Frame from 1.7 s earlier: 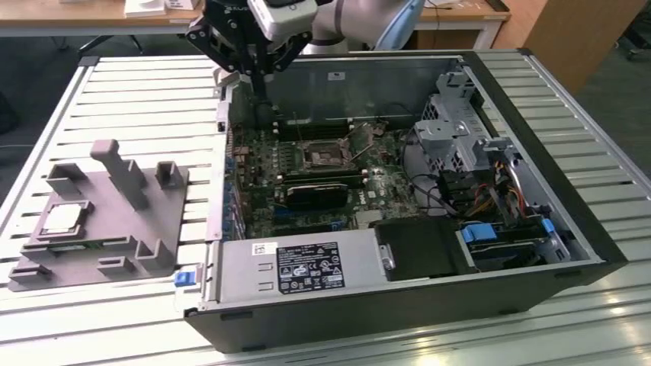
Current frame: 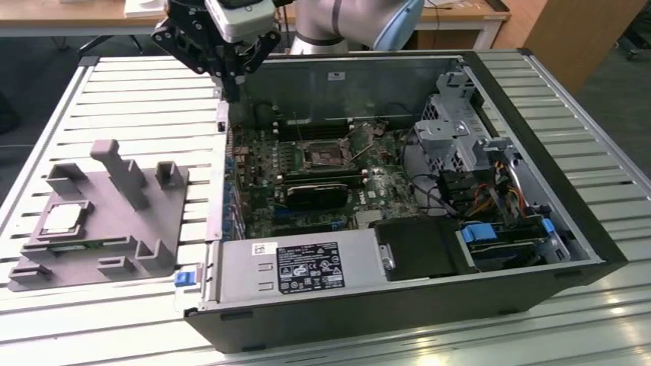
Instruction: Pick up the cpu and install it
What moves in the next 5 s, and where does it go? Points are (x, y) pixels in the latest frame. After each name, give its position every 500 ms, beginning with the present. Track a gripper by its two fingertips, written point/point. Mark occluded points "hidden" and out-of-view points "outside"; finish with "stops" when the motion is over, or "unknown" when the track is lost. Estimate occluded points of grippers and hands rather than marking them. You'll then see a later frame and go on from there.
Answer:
gripper: (238, 113)/(238, 113) (230, 114)/(229, 114) (221, 115)/(220, 115) (212, 115)/(212, 115) (205, 116)/(204, 116) (198, 117)/(197, 117) (191, 117)/(190, 117) (183, 118)/(183, 118) (176, 119)/(176, 119) (170, 119)/(169, 119) (164, 120)/(164, 120)

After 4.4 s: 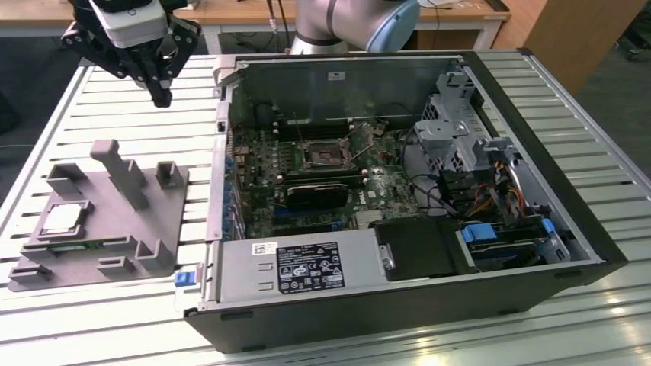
gripper: (171, 119)/(171, 119) (165, 119)/(165, 120) (160, 120)/(160, 120) (155, 120)/(155, 120) (150, 121)/(150, 121) (145, 121)/(145, 121) (140, 122)/(140, 122) (135, 122)/(135, 122) (130, 123)/(130, 123) (126, 123)/(126, 123) (121, 124)/(120, 124)

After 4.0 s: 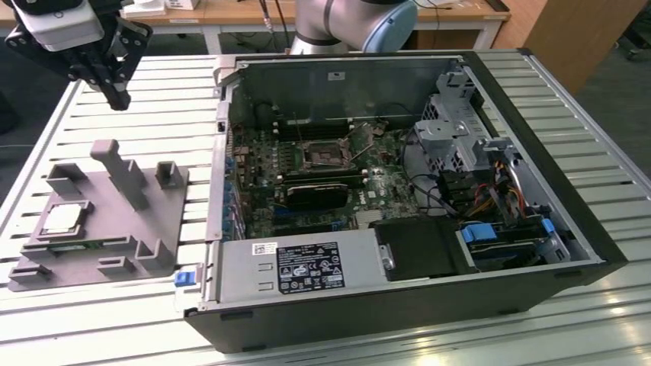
gripper: (130, 123)/(130, 123) (126, 123)/(126, 123) (121, 124)/(120, 124) (114, 124)/(113, 124) (105, 125)/(105, 125) (91, 126)/(91, 126) (72, 128)/(72, 128) (53, 130)/(53, 130) (35, 132)/(35, 132) (17, 134)/(17, 134) (1, 136)/(1, 136)

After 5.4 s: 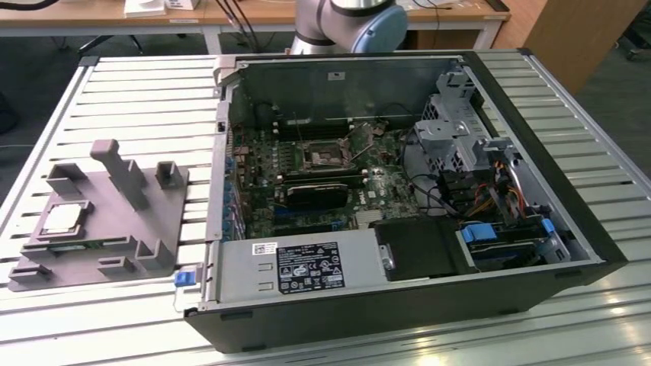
gripper: outside outside outside outside outside outside outside (9, 161)/outside (18, 164)/outside (22, 169)/outside (25, 173)/outside

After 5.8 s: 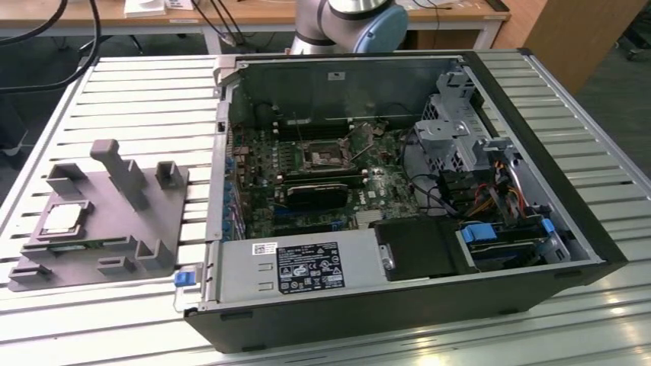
gripper: (31, 180)/outside (39, 183)/outside (43, 186)/outside (47, 189)/outside (51, 192)/(4, 195) (55, 195)/(9, 199) (58, 199)/(12, 202) (61, 202)/(16, 206) (65, 206)/(20, 209) (70, 209)/(26, 212) (74, 212)/(30, 216)

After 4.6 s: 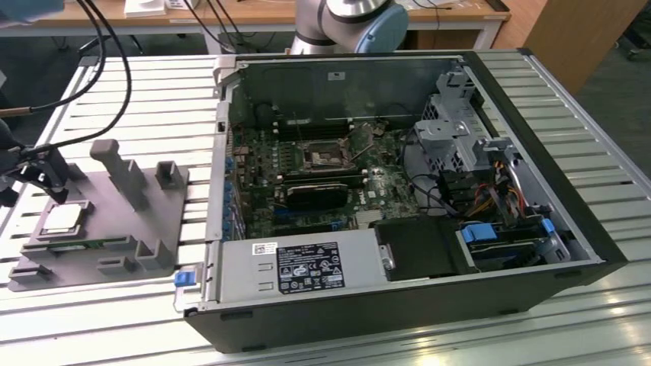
gripper: (71, 210)/(27, 213) (74, 213)/(31, 216) (78, 216)/(36, 219) (82, 217)/(35, 220) (84, 220)/(38, 223) (88, 222)/(42, 226) (91, 224)/(45, 228) (92, 226)/(47, 229) (91, 227)/(50, 230) stops

